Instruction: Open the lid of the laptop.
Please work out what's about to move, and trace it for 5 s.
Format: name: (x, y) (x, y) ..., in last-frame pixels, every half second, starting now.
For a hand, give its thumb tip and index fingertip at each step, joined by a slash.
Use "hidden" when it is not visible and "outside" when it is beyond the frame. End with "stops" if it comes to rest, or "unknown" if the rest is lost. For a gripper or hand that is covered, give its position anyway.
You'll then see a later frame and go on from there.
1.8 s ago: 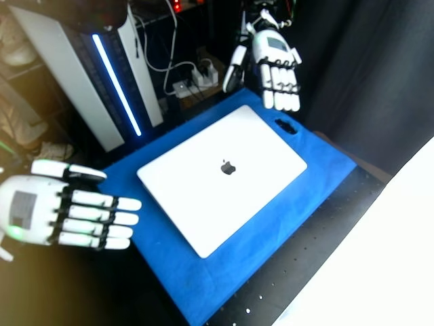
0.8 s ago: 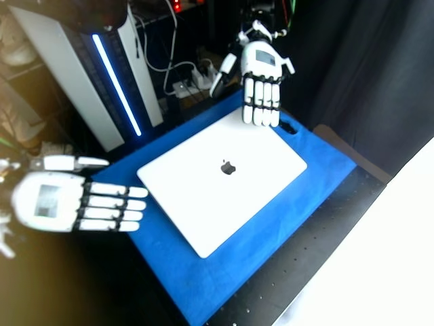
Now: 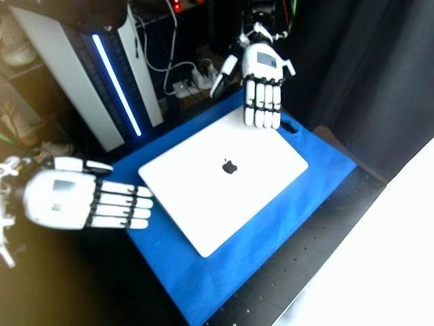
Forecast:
silver laptop: (223, 177) (224, 177) (225, 176) (227, 175) (227, 175) (231, 176) (238, 178) (242, 181) (246, 183) stops
left robot hand: (113, 169)/(153, 193) (115, 168)/(154, 190) (124, 161)/(157, 179) (126, 161)/(160, 178) (126, 161)/(160, 178) (129, 160)/(163, 176) (132, 158)/(168, 174) (133, 158)/(171, 174) (134, 158)/(173, 173) (147, 152)/(185, 166) (164, 149)/(203, 159)
right robot hand: (212, 96)/(249, 125) (210, 98)/(246, 126) (209, 100)/(244, 129) (203, 110)/(228, 140) (198, 123)/(219, 161) (205, 134)/(226, 175) (216, 134)/(248, 179) (225, 137)/(271, 190) (234, 140)/(293, 202) (236, 140)/(296, 205) (236, 140)/(292, 204)

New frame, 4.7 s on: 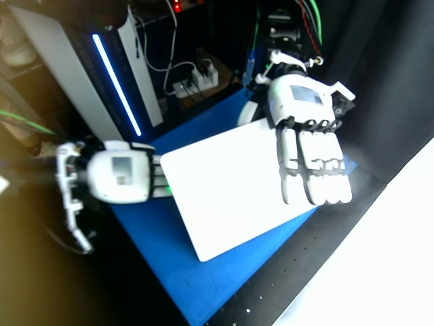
silver laptop: (247, 183) (247, 183) (249, 188) (250, 193) (252, 199) (254, 202) (256, 201) (263, 195) (265, 189) (261, 191) (257, 195)
left robot hand: (155, 149)/(192, 161) (170, 149)/(210, 158) (168, 149)/(208, 159) (166, 151)/(206, 161) (165, 155)/(206, 165) (165, 155)/(206, 166) (167, 152)/(207, 162) (157, 155)/(199, 176) (140, 151)/(180, 181) (147, 151)/(188, 174) (158, 153)/(200, 168)
right robot hand: (235, 139)/(291, 203) (236, 141)/(292, 205) (246, 155)/(324, 235) (261, 175)/(358, 261) (280, 200)/(394, 285) (293, 202)/(416, 272) (299, 170)/(419, 204) (259, 128)/(351, 136) (254, 90)/(335, 65) (250, 114)/(326, 110) (252, 143)/(330, 170)

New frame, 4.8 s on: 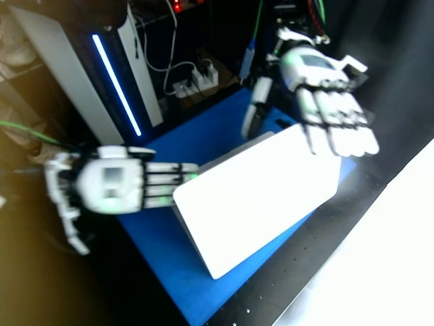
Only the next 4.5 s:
silver laptop: (258, 194) (257, 197) (256, 200) (258, 202) (259, 203) (261, 202) (264, 200) stops
left robot hand: (155, 152)/(198, 168) (163, 154)/(204, 167) (169, 155)/(210, 167) (171, 155)/(213, 166) (173, 155)/(214, 165) (174, 154)/(215, 165) (174, 153)/(215, 164) (171, 152)/(212, 168) (142, 150)/(175, 181) (86, 145)/(102, 196)
right robot hand: (245, 138)/(319, 154) (261, 150)/(345, 193) (276, 163)/(371, 231) (286, 180)/(392, 261) (298, 194)/(424, 273) (299, 186)/(429, 260) (282, 164)/(393, 209) (255, 128)/(328, 104) (246, 106)/(309, 54) (246, 101)/(319, 95)

